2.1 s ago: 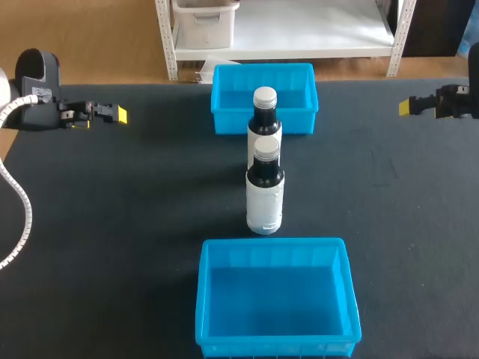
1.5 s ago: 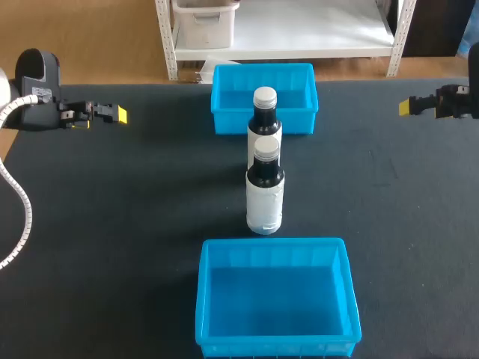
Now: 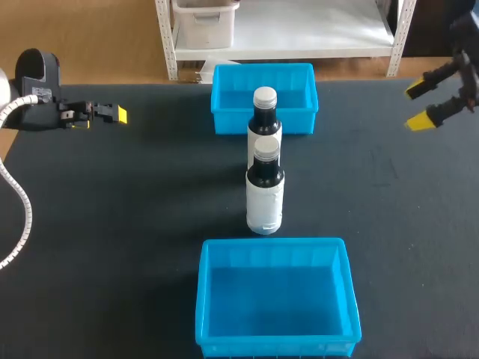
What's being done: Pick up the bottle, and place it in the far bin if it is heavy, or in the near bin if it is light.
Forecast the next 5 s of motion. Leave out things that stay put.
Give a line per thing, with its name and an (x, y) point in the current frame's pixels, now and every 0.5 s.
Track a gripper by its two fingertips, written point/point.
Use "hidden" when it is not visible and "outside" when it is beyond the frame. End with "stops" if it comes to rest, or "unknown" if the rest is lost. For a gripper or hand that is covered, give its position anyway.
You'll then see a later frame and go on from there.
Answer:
robot's right gripper: (408, 125)/(407, 98) (374, 145)/(367, 114) (340, 162)/(336, 124) (307, 165)/(301, 130) (286, 177)/(281, 142) (266, 183)/(263, 149) (261, 182)/(259, 149) (259, 181)/(257, 148) (259, 180)/(257, 147) (258, 179)/(256, 148) (255, 177)/(253, 153)

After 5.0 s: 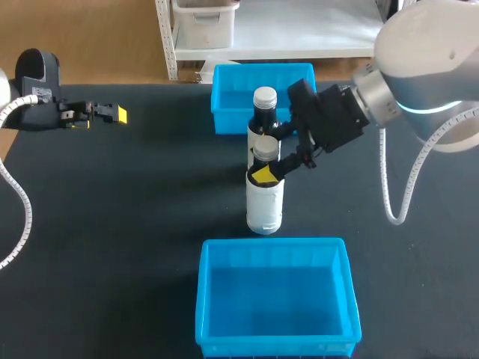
dark bottle with white label: (265, 188) (265, 188) (265, 188) (265, 187) (266, 189) (285, 174) (313, 151) (364, 116) (394, 86) (391, 65) (365, 47)
robot's right gripper: (255, 177)/(253, 153) (255, 176)/(253, 158) (260, 182)/(256, 151) (260, 173)/(258, 158) (260, 175)/(258, 159) (269, 165)/(267, 149) (307, 136)/(305, 120) (366, 100)/(364, 84) (409, 69)/(406, 54) (419, 46)/(415, 31) (358, 23)/(358, 9)

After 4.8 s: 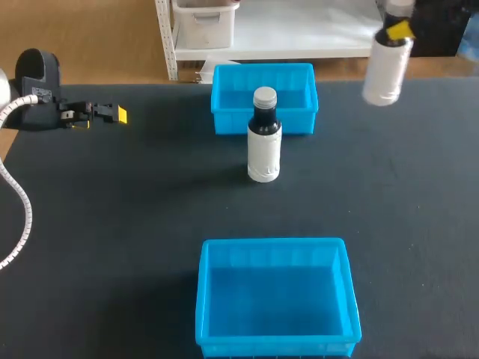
dark bottle with white label: (389, 52) (328, 38) (280, 36) (252, 45) (241, 57) (238, 66) (237, 73) (238, 77) stops
robot's right gripper: (388, 33)/(386, 19) (317, 13)/(318, 0) (270, 15)/(272, 3) (242, 28)/(244, 16) (231, 41)/(234, 29) (229, 52)/(233, 40) (229, 58)/(233, 46) (229, 62)/(234, 51) (230, 64)/(236, 52) (240, 66)/(250, 43) (286, 60)/(292, 42)

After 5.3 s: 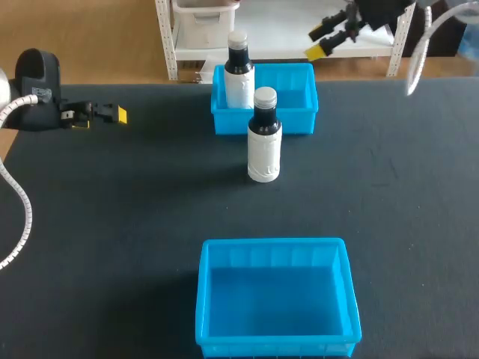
dark bottle with white label: (264, 138) (264, 138) (264, 138) (264, 138) (264, 138) (264, 138) (264, 138) (264, 136) (265, 133) (265, 134) (274, 126)
robot's right gripper: (309, 57)/(312, 40) (333, 75)/(328, 54) (306, 108)/(302, 86) (274, 120)/(279, 94) (262, 126)/(269, 99) (259, 125)/(264, 99) (257, 126)/(262, 99) (257, 123)/(261, 99) (257, 117)/(260, 103) (258, 119)/(260, 107) (261, 109)/(263, 96)

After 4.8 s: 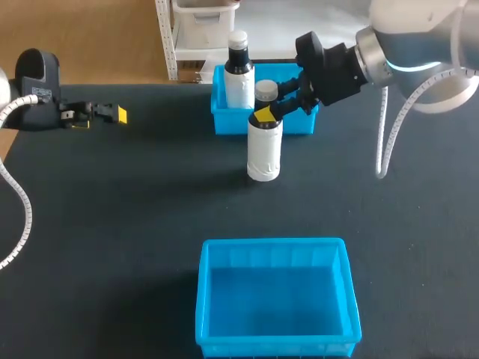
dark bottle with white label: (265, 133) (287, 115) (326, 122) (358, 110) (359, 78) (359, 46) (333, 48) (307, 49) (290, 56) (285, 66) (283, 73)
robot's right gripper: (257, 116)/(259, 104) (278, 98)/(281, 85) (317, 104)/(322, 90) (349, 91)/(356, 77) (374, 61)/(381, 47) (350, 27)/(357, 13) (314, 13)/outside (289, 24)/(294, 12) (283, 38)/(287, 28) (276, 50)/(279, 39) (276, 57)/(278, 46)

